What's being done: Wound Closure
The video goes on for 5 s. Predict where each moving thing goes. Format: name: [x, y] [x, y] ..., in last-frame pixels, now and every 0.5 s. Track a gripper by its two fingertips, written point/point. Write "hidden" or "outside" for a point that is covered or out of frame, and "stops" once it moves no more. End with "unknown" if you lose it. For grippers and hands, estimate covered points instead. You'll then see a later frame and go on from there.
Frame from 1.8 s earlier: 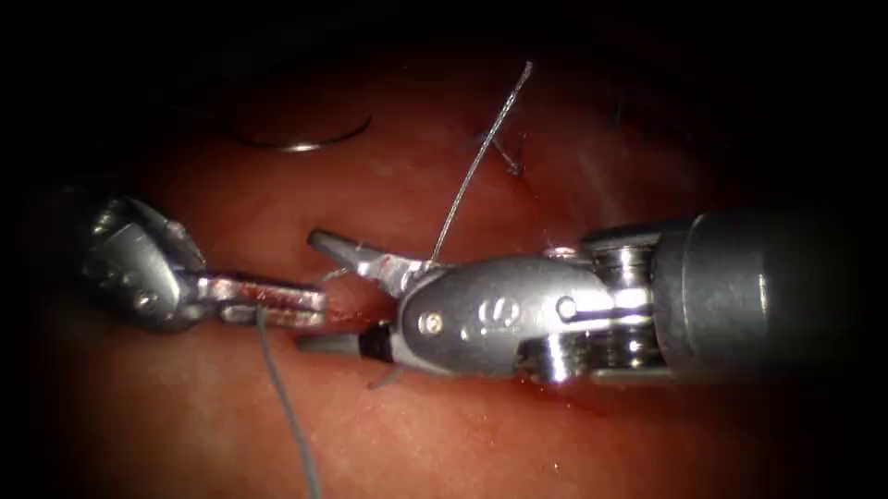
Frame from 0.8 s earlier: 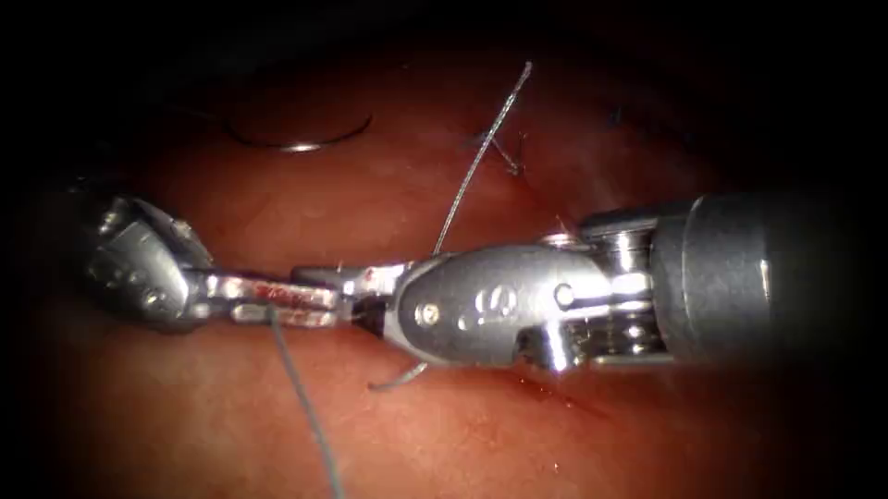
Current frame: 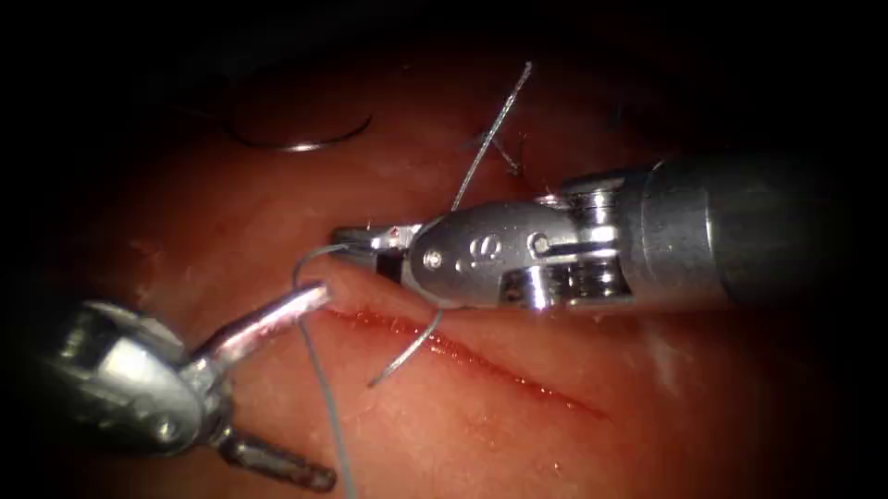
blue-grey suture thread: [398, 274] [389, 273] [379, 270] [365, 263] [354, 256] [365, 257] [382, 263] [389, 267] [386, 268] [376, 265] [367, 262]
left gripper: [327, 294]/[333, 481] [349, 359]/[351, 455] [353, 398]/[353, 420] [287, 331]/[288, 352] [237, 276]/[238, 297] [263, 269]/[265, 290] [319, 308]/[320, 328] [378, 406]/[377, 426] [413, 402]/[412, 426] [424, 270]/[422, 294] [434, 139]/[431, 163]
right gripper: [332, 236]/[330, 248] [333, 240]/[332, 253] [366, 233]/[361, 255] [523, 179]/[499, 249] [615, 160]/[585, 244] [461, 233]/[457, 244] [348, 220]/[344, 231] [294, 193]/[290, 205] [286, 193]/[277, 215] [288, 215]/[271, 263] [291, 236]/[266, 311]

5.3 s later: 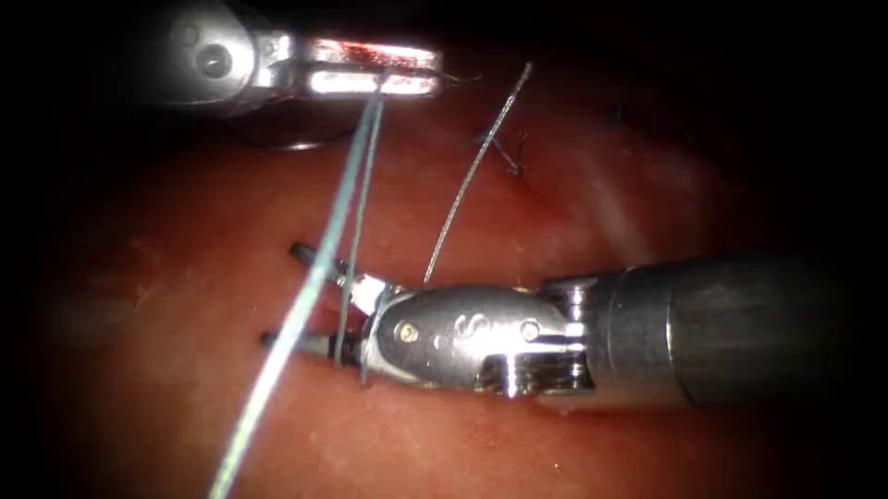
blue-grey suture thread: [361, 261] [364, 261] [366, 265] [364, 272] [362, 280] [360, 290] [373, 301] [382, 300] [385, 293] stops
left gripper: [440, 60]/[437, 85] [452, 61]/[450, 79] [448, 83]/[445, 100] [425, 128]/[422, 145] [398, 189]/[394, 204] [367, 259]/[362, 275] [360, 316]/[355, 334] [387, 296]/[383, 313] [425, 247]/[421, 263] [432, 239]/[428, 255] [440, 230]/[436, 246]
right gripper: [293, 249]/[262, 340] [276, 268]/[251, 363] [278, 264]/[252, 364] [298, 249]/[274, 350] [339, 223]/[308, 318] [377, 212]/[344, 287] [431, 210]/[389, 273] [487, 198]/[439, 249] [512, 174]/[463, 217] [510, 161]/[459, 201] [508, 156]/[455, 193]

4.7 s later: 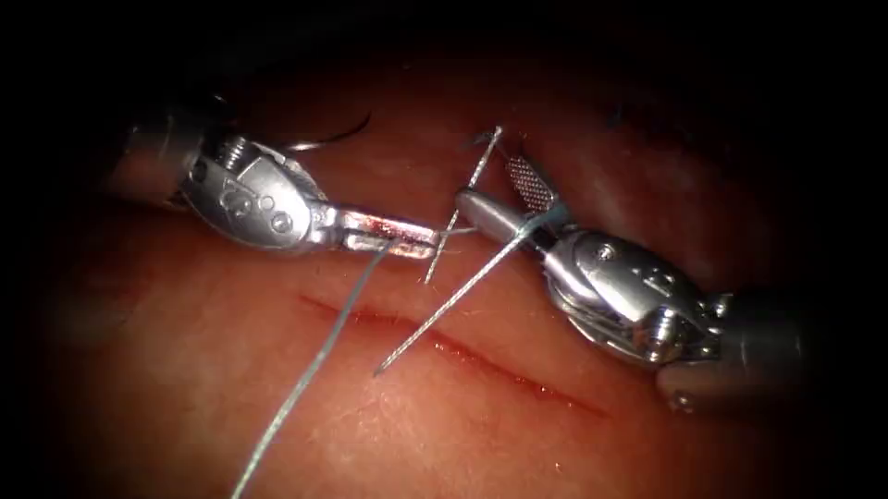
blue-grey suture thread: [387, 292] [384, 287] [379, 287] [375, 290] [370, 292] [344, 282] [327, 247] [329, 229] [364, 234] [389, 248] [411, 263]
left gripper: [437, 237]/[433, 252] [443, 226]/[438, 243] [444, 227]/[440, 244] [440, 230]/[436, 247] [421, 208]/[418, 224] [413, 116]/[412, 132] outside outside outside outside outside
right gripper: [512, 158]/[459, 197] [505, 155]/[452, 191] [481, 148]/[427, 183] [465, 148]/[415, 182] [451, 175]/[430, 190] [420, 212]/[410, 221] [391, 255]/[379, 263] [357, 319]/[344, 328] [354, 361]/[341, 370] [350, 387]/[337, 397] [343, 412]/[330, 421]

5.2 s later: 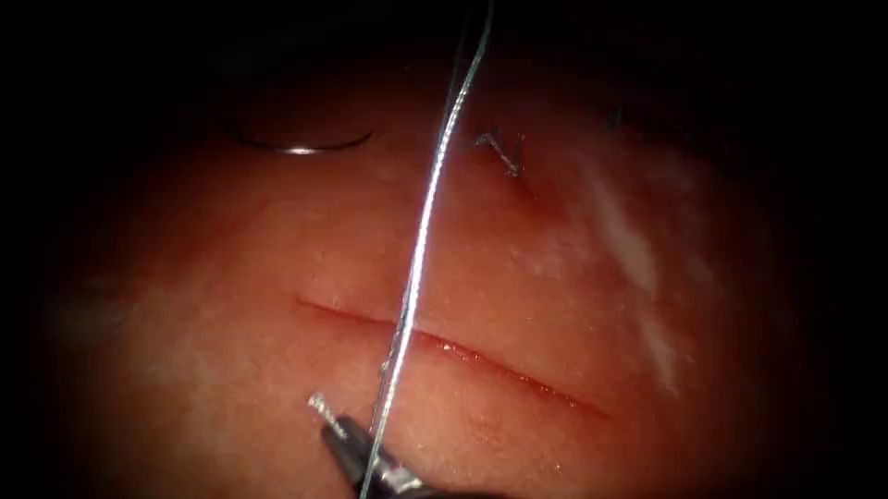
blue-grey suture thread: [413, 266] [411, 270] [411, 274] [407, 277] [353, 266] [375, 264] [349, 271] [333, 287] [329, 305] [333, 312] [337, 319]
left gripper: outside outside outside outside outside [319, 71]/[319, 90] [322, 158]/[320, 177] [321, 233]/[318, 251] [336, 275]/[333, 294] [344, 280]/[341, 297] [351, 284]/[348, 301]
right gripper: [339, 419]/[325, 430] [329, 432]/[315, 444] [324, 440]/[310, 451] [363, 439]/[354, 487] [435, 479]/[426, 497] [473, 412]/[459, 433] [399, 289]/[389, 304] [309, 208]/[301, 220] [270, 169]/[263, 182] [281, 173]/[276, 187] [293, 176]/[289, 193]

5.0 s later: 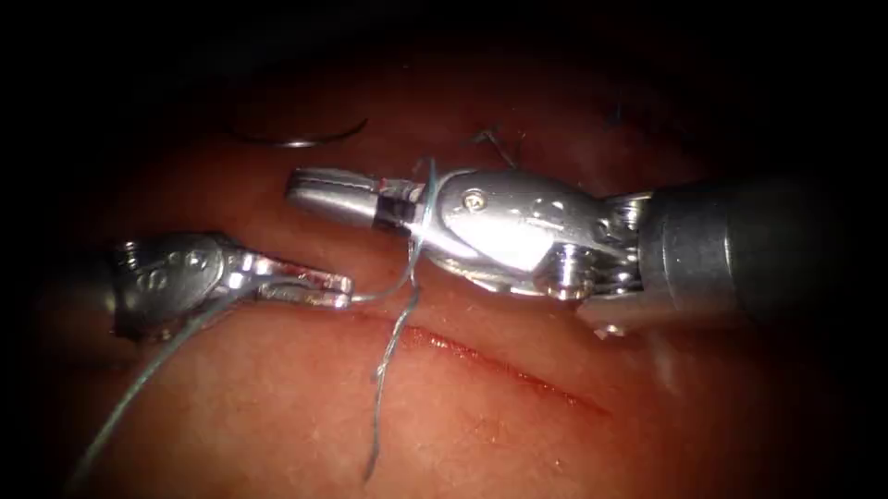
blue-grey suture thread: [337, 319] [337, 316] [337, 319] [337, 327] [333, 331] [328, 335] [338, 341] [357, 348] [357, 376] [366, 379] [368, 374]
left gripper: [351, 284]/[348, 301] [352, 251]/[350, 266] [348, 247]/[346, 263] [350, 249]/[346, 265] [346, 252]/[343, 268] [343, 255]/[340, 271] [308, 303]/[304, 318] [251, 380]/[247, 395] outside outside outside
right gripper: [293, 176]/[289, 193] [302, 189]/[309, 281] [305, 255]/[330, 331] [308, 337]/[352, 413] [314, 382]/[354, 446] [321, 428]/[355, 479] [337, 422]/[362, 456] [360, 382]/[374, 397] [408, 331]/[418, 344] [419, 309]/[428, 323] [424, 286]/[432, 301]

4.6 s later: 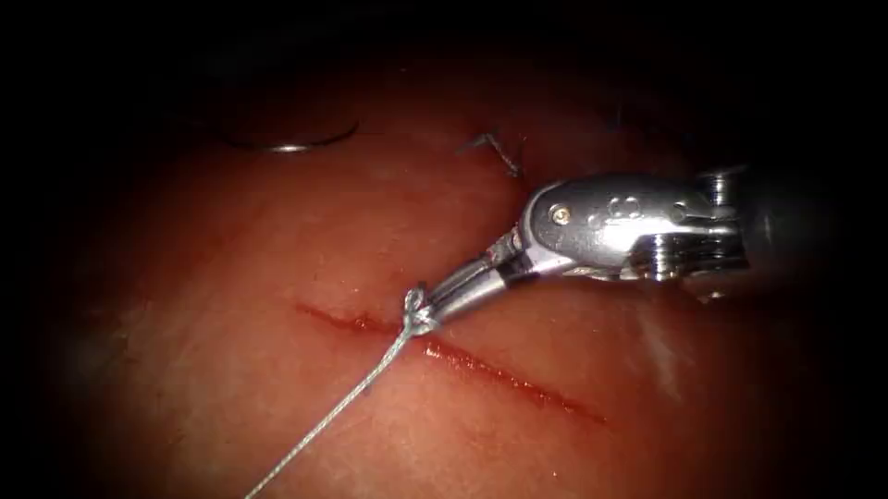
blue-grey suture thread: [368, 378] [368, 373] [369, 367] [372, 365] [374, 361] [371, 363] [377, 360] [398, 347] [406, 329] [399, 302] [395, 277]
right gripper: [419, 306]/[427, 320] [425, 281]/[433, 297] [432, 257]/[438, 273] [436, 243]/[442, 261] [441, 234]/[447, 252] [441, 237]/[446, 255] [445, 220]/[450, 263] [480, 179]/[480, 256] [499, 177]/[490, 252] [444, 202]/[423, 284] [391, 228]/[363, 316]

